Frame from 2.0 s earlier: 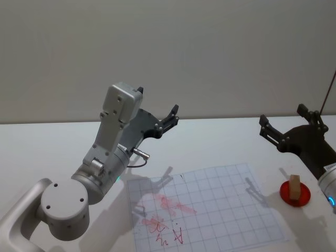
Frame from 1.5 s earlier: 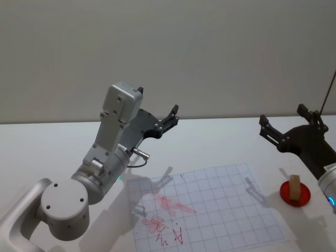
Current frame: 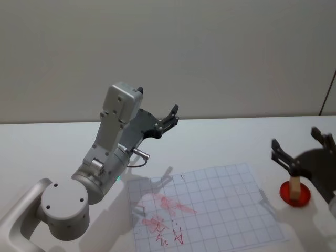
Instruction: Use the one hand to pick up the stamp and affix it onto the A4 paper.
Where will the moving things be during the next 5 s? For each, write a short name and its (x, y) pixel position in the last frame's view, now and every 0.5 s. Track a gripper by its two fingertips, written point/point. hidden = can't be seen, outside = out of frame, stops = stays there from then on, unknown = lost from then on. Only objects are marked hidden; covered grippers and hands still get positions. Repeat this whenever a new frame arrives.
wooden stamp: (295, 187) (295, 187) (295, 187) (295, 187) (295, 187) (295, 187) (296, 187) (297, 184) (292, 168) (272, 155) (257, 165)
robot's right gripper: (275, 145)/(312, 133) (289, 178)/(326, 167) (282, 185)/(317, 174) (274, 184)/(307, 173) (277, 183)/(310, 174) (279, 188)/(311, 180) (287, 187)/(304, 183) (292, 186)/(300, 184) (289, 164)/(297, 161) (269, 149)/(276, 145) (249, 163)/(255, 159)

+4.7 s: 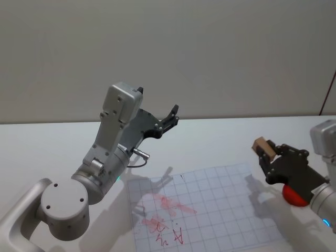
wooden stamp: (264, 150) (252, 175) (243, 196) (240, 196) (243, 177) (263, 152) (279, 169) (295, 185) (298, 190) (294, 185) (291, 183)
gridded A4 paper: (201, 211) (201, 211) (200, 211) (198, 210) (196, 204) stops
robot's right gripper: (259, 151)/(266, 147) (245, 174)/(251, 170) (239, 199)/(244, 195) (236, 202)/(241, 198) (236, 177)/(242, 173) (262, 150)/(269, 147) (284, 177)/(291, 173) (293, 188)/(299, 185) (295, 194)/(301, 190) (289, 185)/(296, 181) (285, 184)/(292, 180)

